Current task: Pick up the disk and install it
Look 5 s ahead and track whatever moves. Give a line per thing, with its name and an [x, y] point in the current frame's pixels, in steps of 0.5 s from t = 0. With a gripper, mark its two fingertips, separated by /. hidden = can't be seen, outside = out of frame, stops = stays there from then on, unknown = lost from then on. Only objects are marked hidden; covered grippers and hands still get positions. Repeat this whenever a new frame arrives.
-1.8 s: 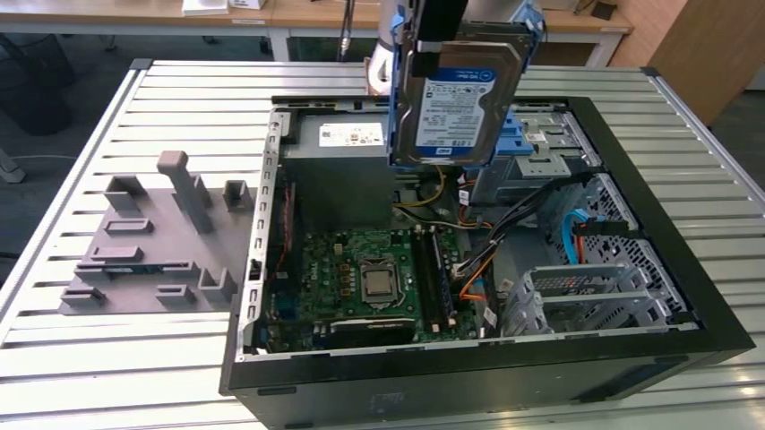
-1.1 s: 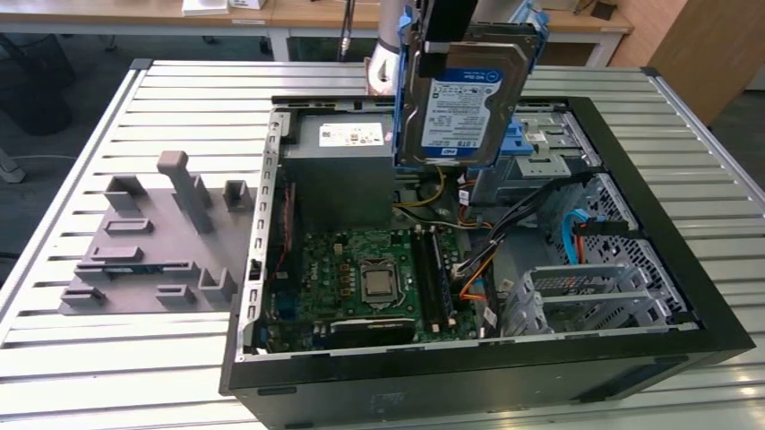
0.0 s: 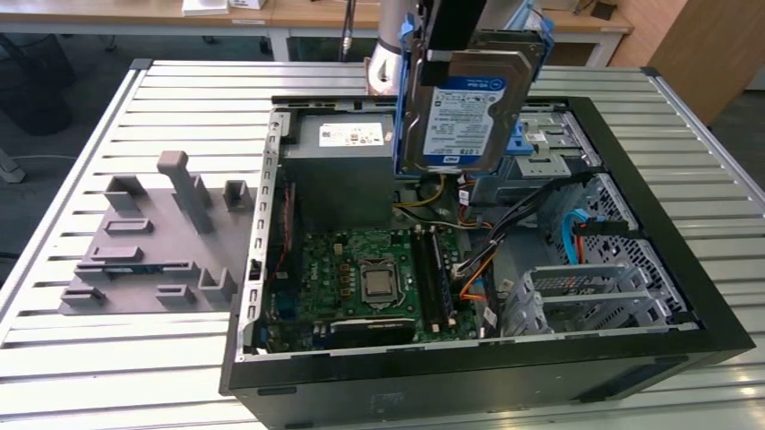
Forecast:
hard disk in blue caddy: [464, 104] [465, 106] [466, 107] [468, 107] [471, 107] [475, 108] [479, 110] [482, 112] [484, 115] [486, 118] [489, 121]
gripper: [429, 66]/[433, 84] [430, 68]/[434, 87] [431, 69]/[434, 88] [433, 70]/[437, 88] [437, 70]/[442, 88] [443, 70]/[447, 88] [446, 71]/[451, 89] [448, 73]/[452, 92] [449, 76]/[454, 95] [451, 79]/[455, 98] [452, 81]/[457, 101]

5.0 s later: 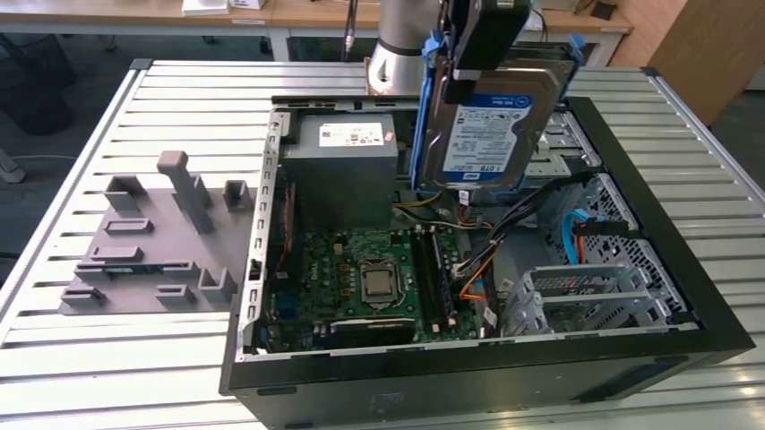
hard disk in blue caddy: [489, 121] [491, 123] [492, 126] [494, 129] [495, 131] stops
gripper: [452, 81]/[457, 101] [453, 84]/[458, 104] [454, 86]/[459, 106] [455, 89]/[460, 109] [456, 91]/[461, 112] stops

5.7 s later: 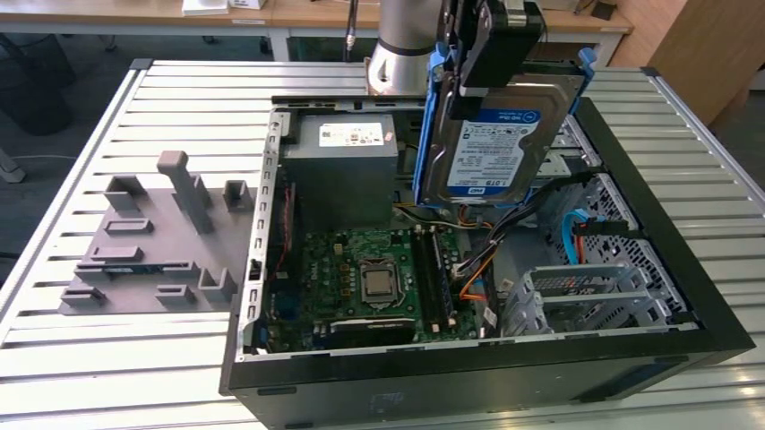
hard disk in blue caddy: [496, 135] [497, 136] [497, 136] [497, 136] [500, 138] [503, 140] [507, 147] [509, 150] [510, 150] [513, 156] [515, 160]
gripper: [457, 95]/[463, 116] [458, 96]/[463, 117] [458, 96]/[463, 117] [458, 96]/[463, 117] [462, 96]/[468, 117] [464, 99]/[469, 121] [466, 107]/[472, 129] [468, 108]/[474, 130] [469, 109]/[475, 131] [470, 115]/[477, 138] [472, 119]/[478, 143]

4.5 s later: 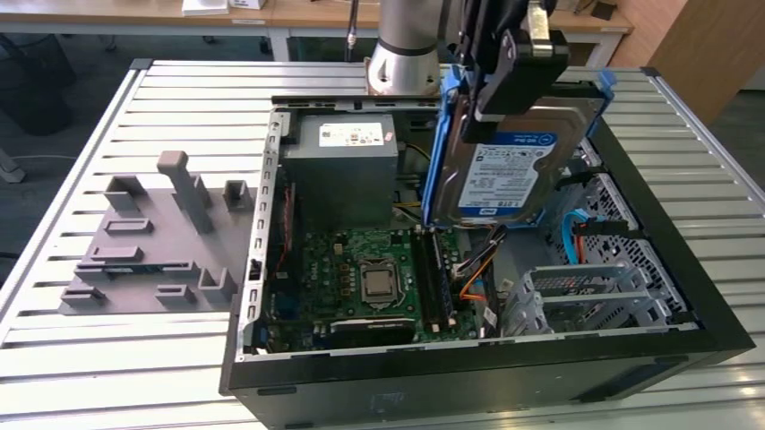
hard disk in blue caddy: [513, 156] [515, 160] [519, 163] [522, 165] [525, 169] [529, 174] [532, 178] [535, 183] [540, 189] [549, 193] [555, 198]
gripper: [470, 115]/[477, 138] [472, 119]/[478, 143] [479, 120]/[486, 143] [481, 124]/[488, 148] [484, 132]/[491, 157] [486, 136]/[494, 161] [490, 137]/[497, 162] [492, 142]/[500, 168] [496, 149]/[504, 175] [507, 152]/[516, 178] [514, 159]/[523, 186]

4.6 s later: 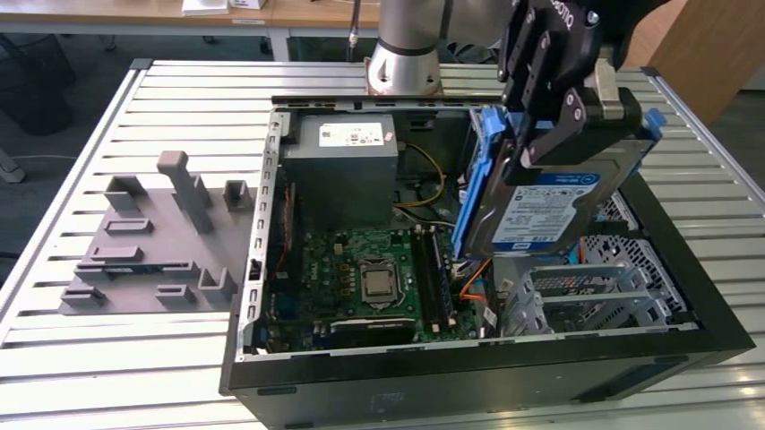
hard disk in blue caddy: [551, 193] [556, 199] [561, 204] [568, 206] [575, 209] [582, 211] [589, 214] [598, 215] [606, 215] [614, 215] [621, 216]
gripper: [509, 153]/[519, 179] [514, 161]/[524, 188] [521, 163]/[531, 190] [535, 163]/[546, 190] [538, 166]/[549, 194] [540, 172]/[551, 200] [548, 174]/[559, 202] [559, 175]/[572, 202] [567, 175]/[580, 203] [575, 175]/[588, 203] [583, 176]/[597, 204]

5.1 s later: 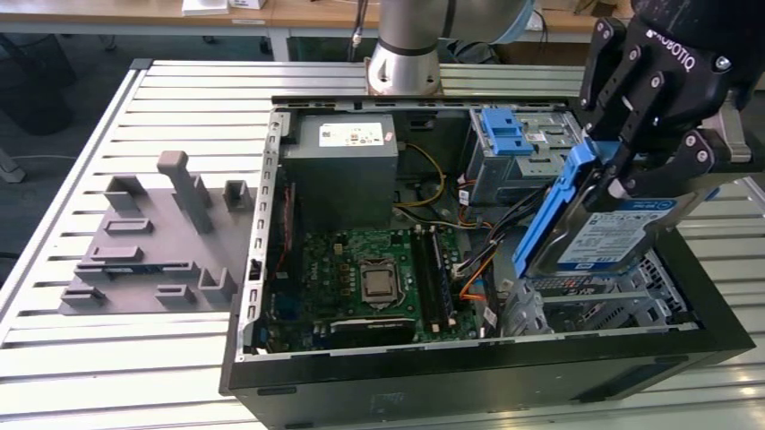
hard disk in blue caddy: [623, 216] [626, 216] [629, 216] [637, 216] [638, 217] [640, 219] [642, 221] [642, 224] stops
gripper: [585, 176]/[599, 204] [586, 177]/[600, 204] [591, 177]/[605, 204] [598, 178]/[613, 205] [601, 179]/[615, 206] [605, 181]/[620, 208] [606, 184]/[621, 211] [606, 187]/[621, 215] stops

